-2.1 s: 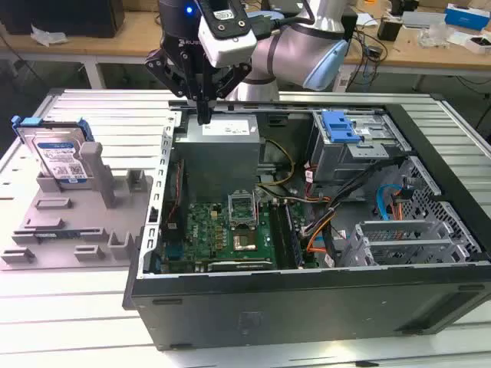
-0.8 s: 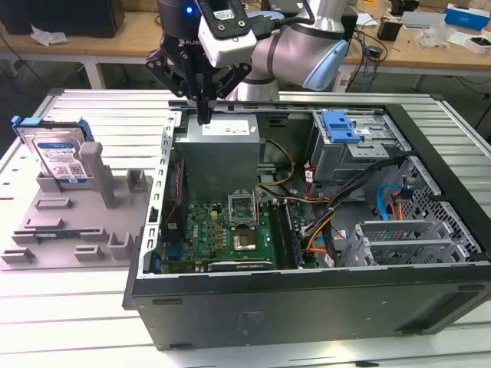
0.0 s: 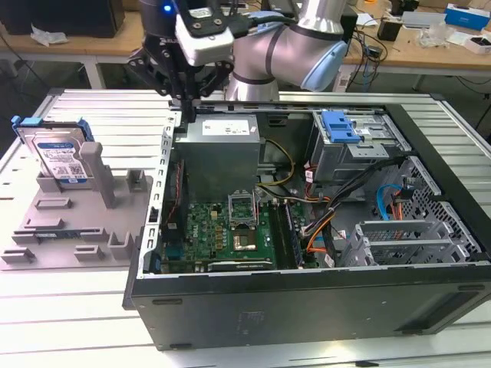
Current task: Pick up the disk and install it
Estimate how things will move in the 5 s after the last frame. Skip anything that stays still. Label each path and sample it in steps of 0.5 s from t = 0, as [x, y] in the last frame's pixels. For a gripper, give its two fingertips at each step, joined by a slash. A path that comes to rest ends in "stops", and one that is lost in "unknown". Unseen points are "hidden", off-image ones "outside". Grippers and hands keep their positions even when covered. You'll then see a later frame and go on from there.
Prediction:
gripper: [192, 118]/[191, 118] [164, 116]/[163, 116] [148, 114]/[148, 114] [130, 113]/[129, 113] [117, 111]/[117, 111] [101, 108]/[101, 108] [86, 105]/[86, 105] [77, 102]/[77, 102] [70, 100]/[69, 100] [60, 96]/[60, 96] [55, 95]/[55, 95]

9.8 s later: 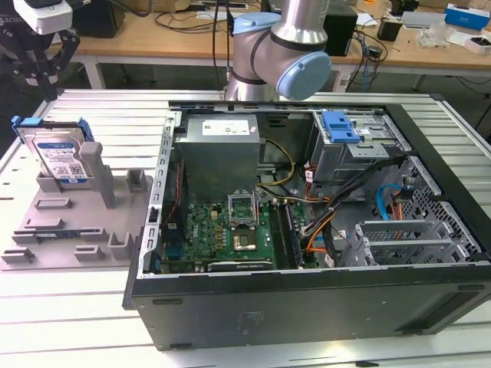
gripper: [51, 97]/[50, 97] [50, 97]/[50, 97] [50, 99]/[50, 99] [50, 100]/[50, 100] [50, 101]/[50, 101] [50, 102]/[50, 103] [51, 104]/[51, 104] [52, 105]/[52, 105] [54, 105]/[54, 106] [59, 101]/[51, 110] [61, 98]/[50, 112]

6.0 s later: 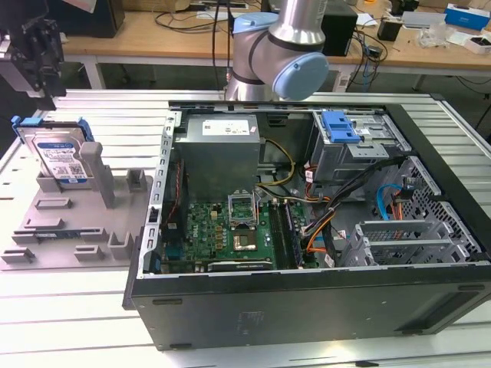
gripper: [62, 95]/[52, 108] [46, 96]/[35, 109] [42, 98]/[32, 111] [40, 99]/[30, 112] [36, 101]/[27, 114] [36, 103]/[27, 116] [36, 105]/[28, 118] [36, 108]/[28, 121] [37, 109]/[29, 122] stops

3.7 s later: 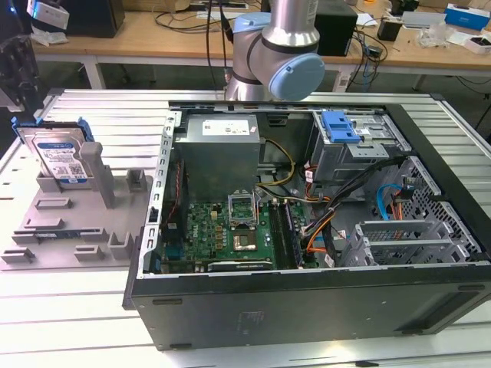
gripper: [36, 108]/[29, 121] [37, 110]/[29, 123] [37, 111]/[30, 124] [38, 112]/[30, 125] [38, 114]/[30, 127] [38, 115]/[30, 128] [39, 116]/[31, 129] [39, 117]/[31, 130] stops

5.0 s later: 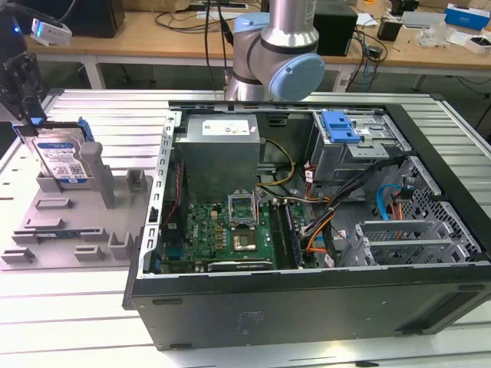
gripper: [40, 121]/[31, 134] [40, 122]/[31, 135] [41, 123]/[32, 136] [41, 124]/[32, 137] [41, 124]/[33, 138] [42, 125]/[33, 139] [42, 126]/[34, 139] [43, 127]/[34, 140] stops

